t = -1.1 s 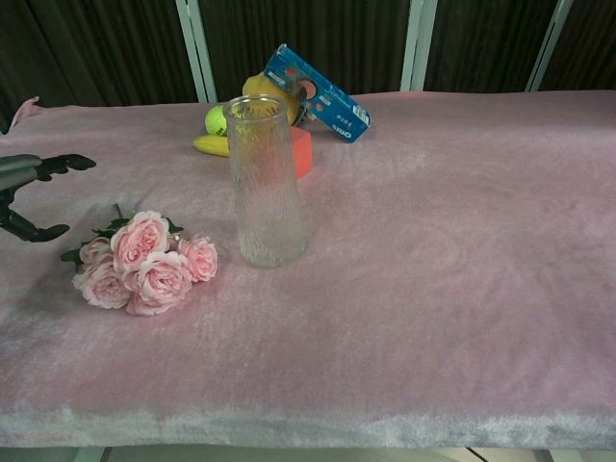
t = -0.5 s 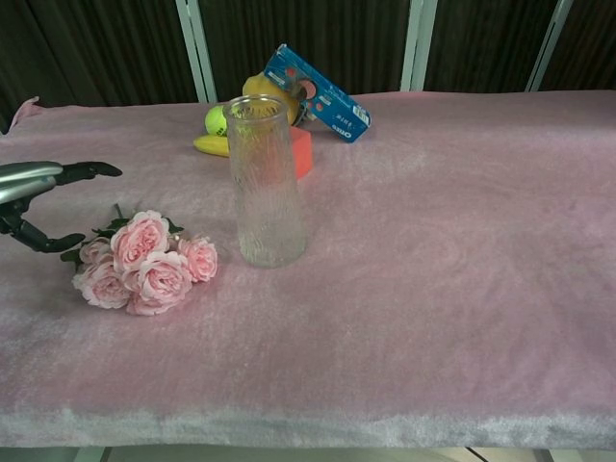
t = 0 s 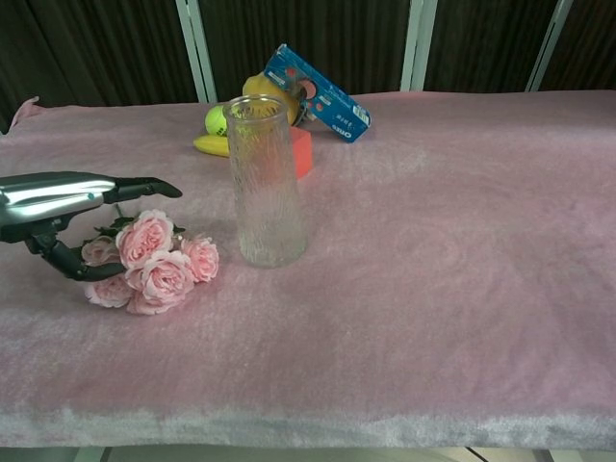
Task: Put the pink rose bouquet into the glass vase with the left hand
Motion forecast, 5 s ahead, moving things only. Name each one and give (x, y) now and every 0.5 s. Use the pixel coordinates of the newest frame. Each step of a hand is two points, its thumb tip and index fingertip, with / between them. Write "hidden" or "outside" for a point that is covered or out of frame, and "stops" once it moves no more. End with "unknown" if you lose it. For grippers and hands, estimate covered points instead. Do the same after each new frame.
pink rose bouquet: (145, 261) (145, 266) (138, 257) (87, 168) hidden hidden hidden (223, 12) (225, 32) (241, 45) (249, 56)
left robot hand: (125, 268)/(181, 194) (131, 296)/(183, 237) (116, 284)/(168, 244) (54, 196)/(115, 144) outside outside outside outside outside outside (231, 13)/(254, 17)

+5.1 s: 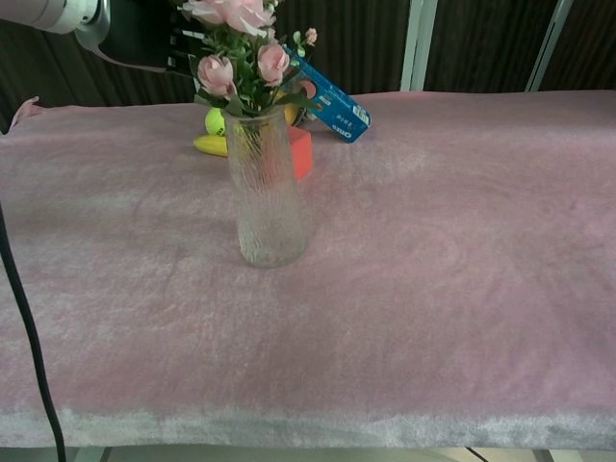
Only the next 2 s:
pink rose bouquet: (250, 58) (255, 62) (253, 58) (263, 65) (263, 69)
left robot hand: (231, 13)/(254, 17) (235, 19)/(258, 22) (228, 7)/(251, 12) (215, 4)/(245, 16) (146, 1)/(181, 5)

